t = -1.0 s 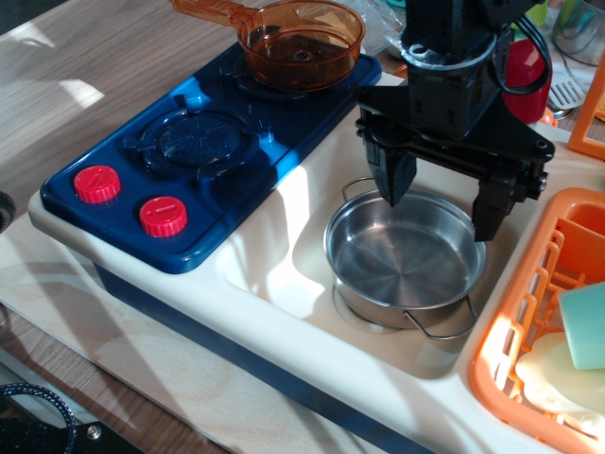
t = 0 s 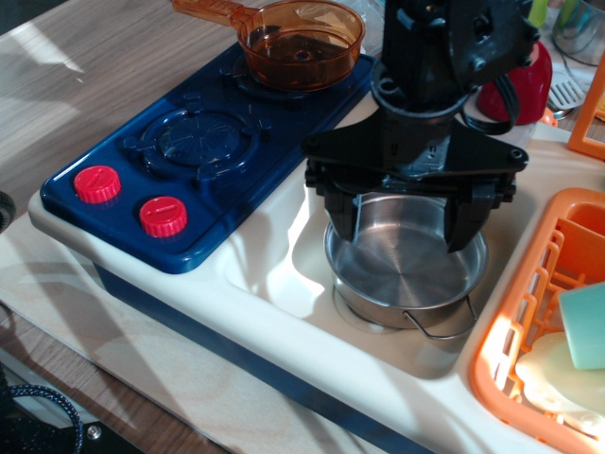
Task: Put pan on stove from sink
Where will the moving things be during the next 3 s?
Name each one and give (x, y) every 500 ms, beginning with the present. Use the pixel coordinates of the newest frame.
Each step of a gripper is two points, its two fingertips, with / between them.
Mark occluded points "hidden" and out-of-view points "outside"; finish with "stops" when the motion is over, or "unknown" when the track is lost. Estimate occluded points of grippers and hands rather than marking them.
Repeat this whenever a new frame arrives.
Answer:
silver steel pan: (406, 258) (406, 258) (406, 258) (410, 258) (417, 258) (343, 190) (254, 122)
black robot gripper: (351, 241)/(453, 252) (323, 287)/(418, 277) (310, 310)/(399, 293) (323, 306)/(378, 293) (332, 282)/(348, 275) (251, 207)/(269, 203) (163, 133)/(181, 131)

